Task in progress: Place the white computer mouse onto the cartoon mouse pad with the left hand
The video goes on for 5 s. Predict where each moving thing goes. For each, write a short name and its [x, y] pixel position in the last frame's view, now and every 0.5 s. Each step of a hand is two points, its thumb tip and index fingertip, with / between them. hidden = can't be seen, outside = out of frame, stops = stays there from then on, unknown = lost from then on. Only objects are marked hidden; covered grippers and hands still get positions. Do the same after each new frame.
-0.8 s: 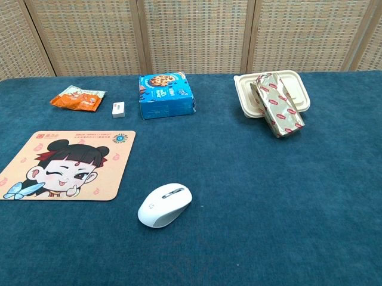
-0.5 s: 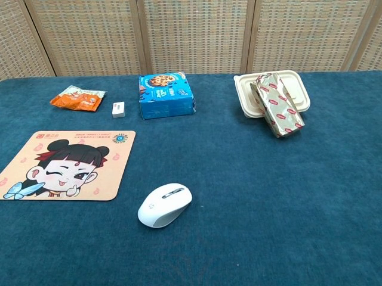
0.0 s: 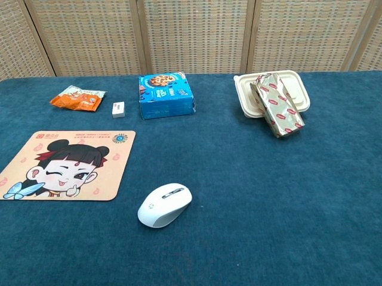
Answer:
white computer mouse: [165, 206] [165, 206] [165, 206] [181, 212] [194, 217] [192, 216] [165, 197] [100, 165] [57, 157] [64, 158] [73, 161]
silver and black robot hand: outside [80, 155]/[139, 104] [136, 182]/[208, 172] [157, 203]/[235, 200] [173, 221]/[251, 225] [172, 222]/[222, 229] [145, 203]/[183, 206] [81, 170]/[116, 172] [37, 163]/[71, 162] [46, 164]/[79, 165] [51, 164]/[94, 169]

